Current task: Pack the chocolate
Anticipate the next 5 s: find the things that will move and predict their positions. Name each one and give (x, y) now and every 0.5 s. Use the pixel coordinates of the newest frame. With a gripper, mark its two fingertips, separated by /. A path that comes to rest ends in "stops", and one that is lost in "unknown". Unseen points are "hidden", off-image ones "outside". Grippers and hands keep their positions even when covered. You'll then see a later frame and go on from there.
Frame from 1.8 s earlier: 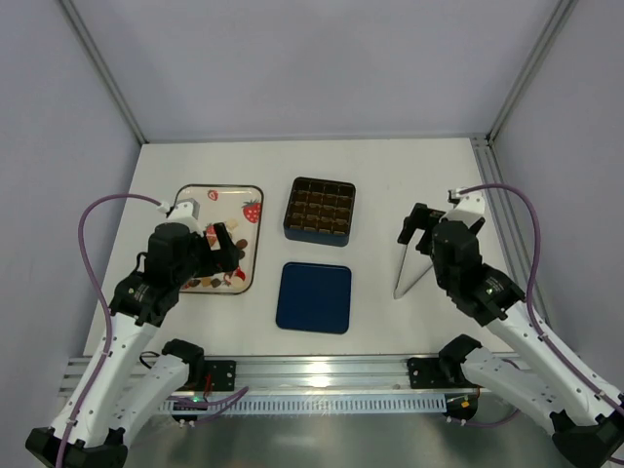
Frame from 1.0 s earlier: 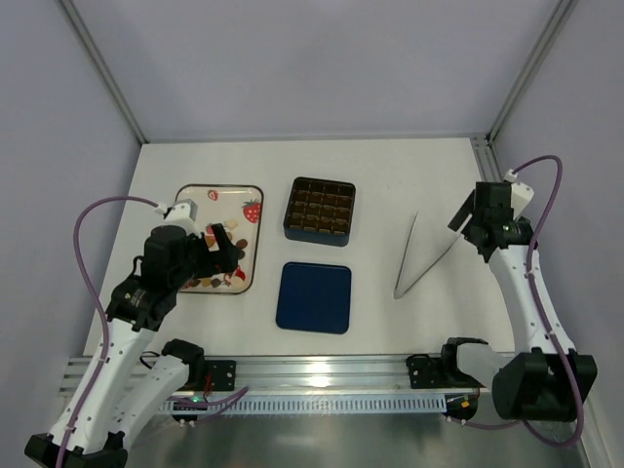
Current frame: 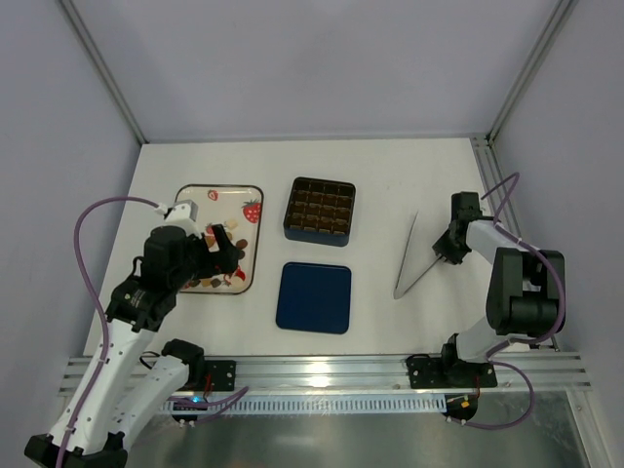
metal tongs: (419, 257) (387, 227) (354, 196) (322, 180) (308, 175) (299, 174) (295, 178) (297, 181) (294, 185) (267, 197) (229, 226)
robot's left gripper: (204, 255)/(239, 251) (235, 252)/(264, 248) (282, 223)/(293, 216) (296, 210)/(300, 204) (299, 209)/(299, 201) (300, 207)/(297, 200) (300, 207)/(297, 200) (300, 208)/(298, 203) (296, 210)/(297, 206) (262, 217)/(271, 212) (219, 248)/(234, 242)
robot's right gripper: (439, 255)/(445, 260) (427, 241)/(428, 241) (366, 188)/(366, 188) (324, 170)/(324, 170) (305, 166)/(305, 166) (301, 158)/(301, 158) (297, 162)/(297, 162) (300, 165)/(302, 169) (328, 176)/(333, 182) (344, 216)/(357, 220) (348, 237)/(362, 238)

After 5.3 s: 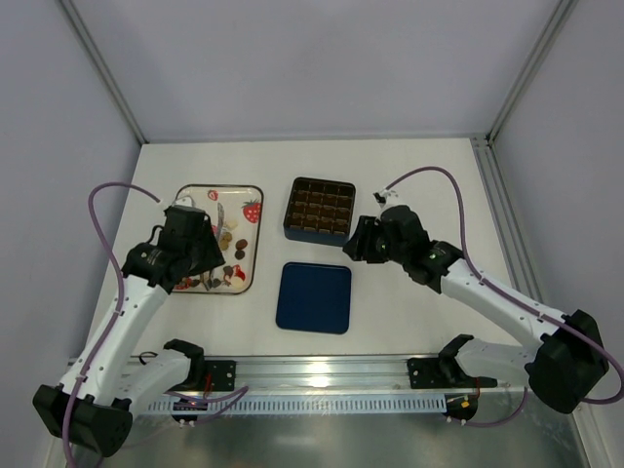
metal tongs: (211, 244) (208, 252) (211, 253) (213, 254) (215, 254) (215, 253) (215, 250) (215, 245) (219, 227) (259, 197) (290, 192)
robot's left gripper: (205, 263)/(220, 257) (200, 274)/(215, 268) (203, 277)/(217, 272) (205, 281)/(218, 276) (208, 280)/(219, 276) (206, 278)/(216, 274) (209, 274)/(217, 271) (210, 268)/(218, 265) (216, 250)/(224, 247) (265, 208)/(273, 207) (291, 205)/(299, 205)
robot's right gripper: (345, 248)/(358, 248) (342, 255)/(355, 255) (340, 259)/(352, 258) (339, 262)/(350, 261) (339, 262)/(350, 261) (340, 262)/(350, 261) (340, 264)/(350, 263) (341, 264)/(350, 264) (343, 265)/(352, 264) (352, 256)/(362, 256) (362, 253)/(371, 253)

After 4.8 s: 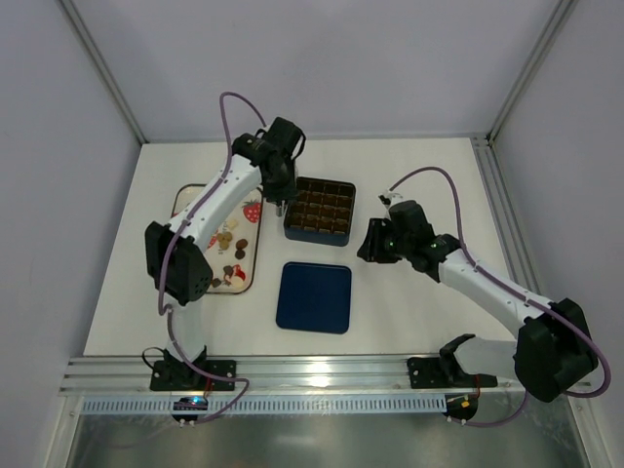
metal tongs: (285, 188) (295, 195) (295, 195) (283, 196) (249, 220) (227, 242) (224, 246) (224, 247) (224, 248) (227, 235) (263, 208)
robot's left gripper: (284, 204)/(291, 203) (293, 208)/(301, 208) (292, 208)/(302, 208) (287, 208)/(297, 207) (232, 242)/(244, 240) (222, 261)/(235, 259) (219, 262)/(232, 260) (220, 261)/(232, 259) (222, 262)/(230, 261) (223, 254)/(231, 253) (267, 211)/(274, 210)

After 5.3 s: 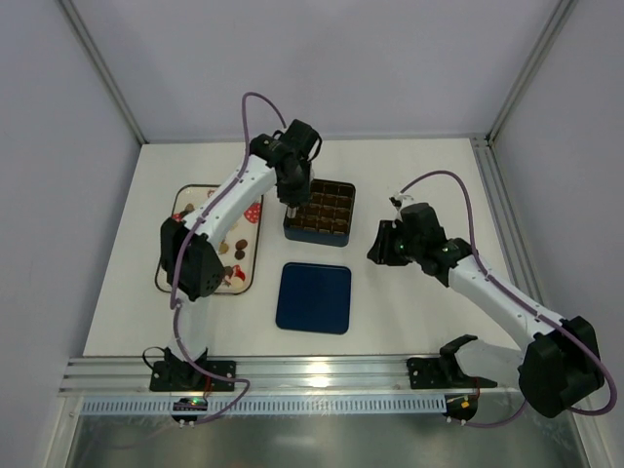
metal tongs: (298, 192) (300, 198) (291, 198) (250, 224) (219, 255) (215, 260) (216, 258) (222, 248) (250, 215) (293, 205) (310, 201)
robot's left gripper: (297, 205)/(304, 205) (302, 208)/(310, 208) (300, 207)/(311, 207) (233, 237)/(245, 236) (211, 278)/(225, 275) (210, 279)/(224, 276) (214, 276)/(223, 274) (213, 272)/(221, 270) (253, 227)/(262, 227) (312, 208)/(320, 208) (314, 212)/(323, 212)

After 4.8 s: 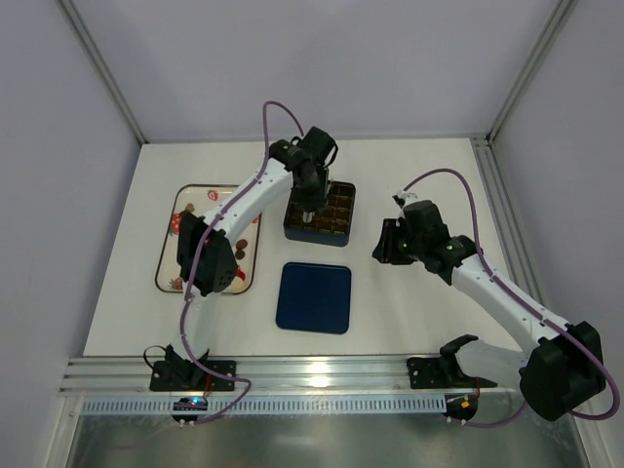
metal tongs: (317, 200) (301, 201) (281, 207) (246, 230) (216, 249) (216, 249) (215, 243) (215, 236) (268, 207) (326, 202) (332, 203)
robot's left gripper: (314, 212)/(322, 212) (313, 211)/(324, 212) (261, 224)/(274, 223) (212, 267)/(227, 264) (211, 267)/(225, 264) (211, 266)/(224, 263) (214, 265)/(222, 263) (214, 257)/(222, 255) (266, 220)/(274, 219) (326, 213)/(334, 213) (327, 215)/(338, 215)

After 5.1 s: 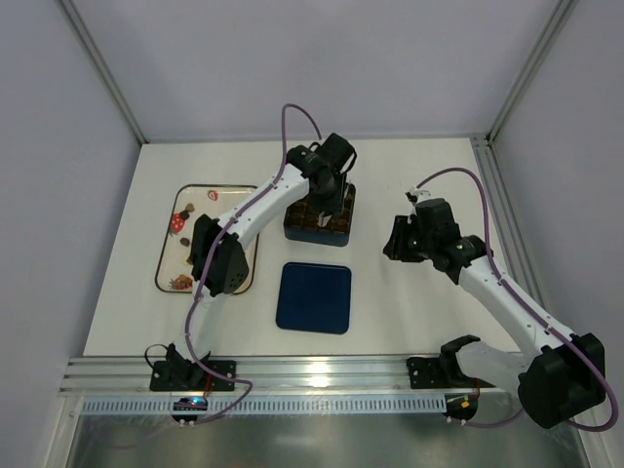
metal tongs: (332, 203) (301, 199) (236, 252) (229, 269) (229, 270) (229, 271) (227, 266) (235, 255) (264, 231) (292, 208) (292, 208)
robot's left gripper: (327, 215)/(338, 215) (294, 212)/(306, 213) (229, 270)/(243, 270) (222, 285)/(237, 284) (222, 284)/(236, 282) (226, 284)/(236, 283) (224, 280)/(233, 279) (225, 266)/(235, 265) (267, 221)/(276, 221) (288, 218)/(297, 218) (285, 217)/(299, 217)
robot's right gripper: (385, 250)/(395, 251) (382, 251)/(392, 251) (374, 253)/(383, 253) stops

